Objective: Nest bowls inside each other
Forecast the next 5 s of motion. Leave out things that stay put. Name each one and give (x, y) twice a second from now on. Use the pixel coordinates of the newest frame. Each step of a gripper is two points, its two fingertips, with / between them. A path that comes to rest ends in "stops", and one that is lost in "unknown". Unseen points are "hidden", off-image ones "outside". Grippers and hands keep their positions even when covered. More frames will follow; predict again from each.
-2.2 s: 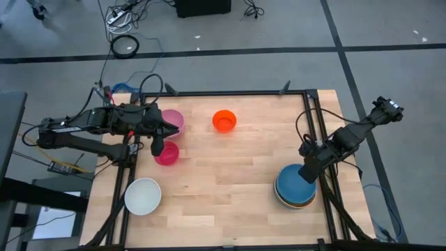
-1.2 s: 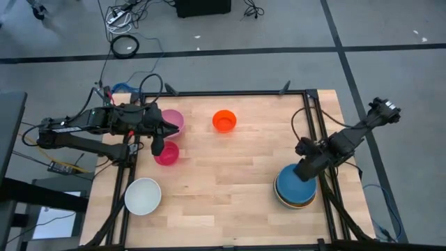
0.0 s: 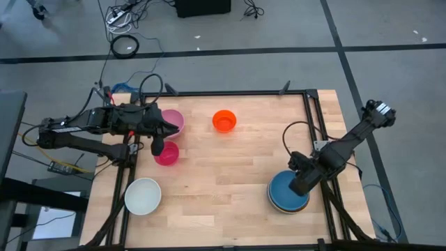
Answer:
light pink bowl: (170, 123) (170, 123) (170, 123) (170, 123) (170, 123) (170, 123) (174, 120) (194, 116) (228, 137) (262, 169) (269, 171)
robot's left gripper: (179, 128)/(179, 131) (178, 127)/(179, 130) (175, 127)/(176, 129) (170, 120)/(171, 123) (174, 131)/(175, 133) (174, 134)/(174, 136) (176, 131)/(176, 131) (197, 130)/(197, 130) (225, 154)/(225, 154) (250, 181)/(249, 182) (263, 186)/(263, 186)
robot's right gripper: (299, 178)/(300, 176) (304, 177)/(307, 173) (299, 147)/(303, 143) (287, 136)/(291, 132) (283, 134)/(287, 130) (282, 135)/(287, 130) (282, 135)/(287, 130) (283, 126)/(288, 122) (284, 117)/(288, 115) (283, 113)/(288, 110) (281, 110)/(285, 107)

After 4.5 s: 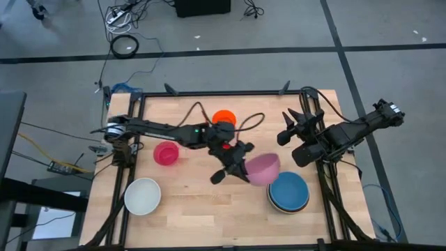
light pink bowl: (262, 169) (269, 171) (276, 172) (278, 177) (277, 181) (278, 182) (282, 182) (285, 183) (286, 186) stops
robot's left gripper: (250, 181)/(249, 182) (263, 186)/(263, 186) (269, 184)/(268, 184) (268, 185)/(267, 186) (269, 186)/(267, 188) (270, 186)/(268, 187) (278, 184)/(277, 185) (281, 184)/(279, 187) (278, 183)/(274, 187) (275, 185)/(271, 189) (274, 186)/(271, 190)

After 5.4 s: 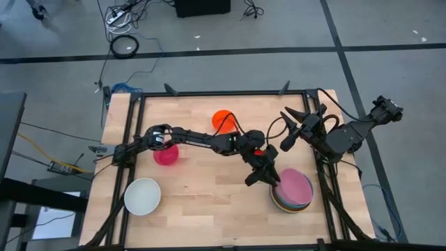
robot's left gripper: (280, 183)/(277, 187) (279, 186)/(276, 190) (282, 187)/(278, 191) (287, 177)/(285, 182) (283, 181)/(281, 186) (283, 182)/(280, 186) (232, 149)/(231, 155) (196, 145)/(197, 152) (177, 155)/(179, 162) (164, 160)/(167, 165) (156, 178)/(159, 183)
robot's right gripper: (282, 112)/(285, 109) (282, 112)/(285, 109) (282, 112)/(285, 109) (282, 112)/(285, 109) (282, 112)/(285, 109) (282, 112)/(285, 109) (288, 112)/(291, 109) (269, 137)/(271, 133) (270, 123)/(272, 120) (274, 114)/(275, 113) (269, 123)/(272, 121)

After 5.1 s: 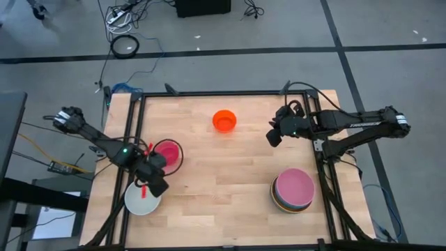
white bowl: (143, 196) (143, 195) (143, 194) (166, 178) (203, 156) (246, 148) (267, 162) (284, 170) (284, 172) (285, 174) (285, 177)
robot's left gripper: (156, 180)/(159, 184) (157, 195)/(161, 198) (157, 197)/(162, 201) (174, 196)/(174, 197) (206, 168)/(206, 169) (242, 166)/(242, 166) (256, 179)/(256, 179) (273, 186)/(272, 186) (274, 186)/(274, 187) (276, 184)/(274, 188) (276, 188)/(275, 190)
robot's right gripper: (269, 123)/(272, 120) (269, 125)/(272, 121) (268, 126)/(271, 123) (268, 126)/(271, 122) (271, 117)/(275, 113) (281, 100)/(285, 97) (282, 99)/(286, 96) (277, 104)/(281, 101) stops

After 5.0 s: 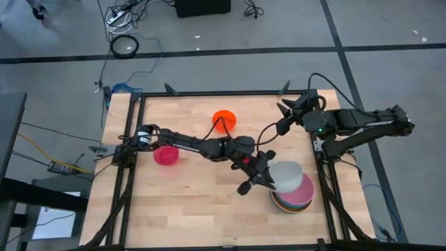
white bowl: (285, 177) (286, 177) (287, 176) (291, 181) (294, 184) (295, 184) (295, 184) (300, 191) stops
robot's left gripper: (276, 188)/(275, 190) (279, 187)/(277, 189) (280, 187)/(278, 189) (283, 188)/(281, 191) (284, 185)/(282, 188) (271, 181)/(269, 183) (247, 162)/(246, 166) (203, 132)/(203, 136) (172, 105)/(173, 108) (160, 103)/(162, 107) (163, 111)/(165, 114)
robot's right gripper: (278, 104)/(281, 101) (277, 105)/(281, 101) (277, 105)/(281, 102) (277, 106)/(281, 103) (277, 109)/(281, 106) (279, 128)/(282, 124) (280, 153)/(283, 149) (286, 172)/(288, 168) (271, 151)/(274, 147) (233, 130)/(235, 127) (220, 132)/(221, 129)

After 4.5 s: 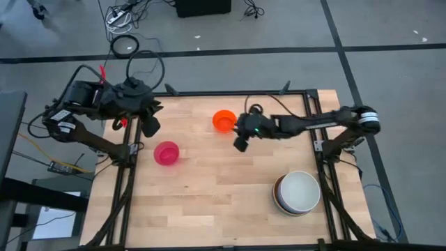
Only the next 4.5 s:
small orange bowl: (224, 121) (224, 121) (224, 121) (224, 121) (225, 121) (232, 119) (245, 116) (277, 151) (297, 176) (301, 183)
robot's left gripper: (160, 103)/(162, 107) (163, 111)/(165, 114) (166, 117)/(168, 120) (166, 117)/(168, 120) (167, 116)/(169, 119) (168, 116)/(170, 119) (168, 116)/(170, 119) (168, 116)/(170, 119) (171, 115)/(173, 118) (174, 115)/(176, 119)
robot's right gripper: (233, 130)/(235, 127) (220, 132)/(221, 129) (220, 135)/(221, 129) (224, 131)/(226, 125) (226, 135)/(227, 129) (227, 132)/(227, 132) (238, 131)/(238, 131) (276, 164)/(276, 164) (300, 190)/(300, 190) (302, 196)/(302, 194)

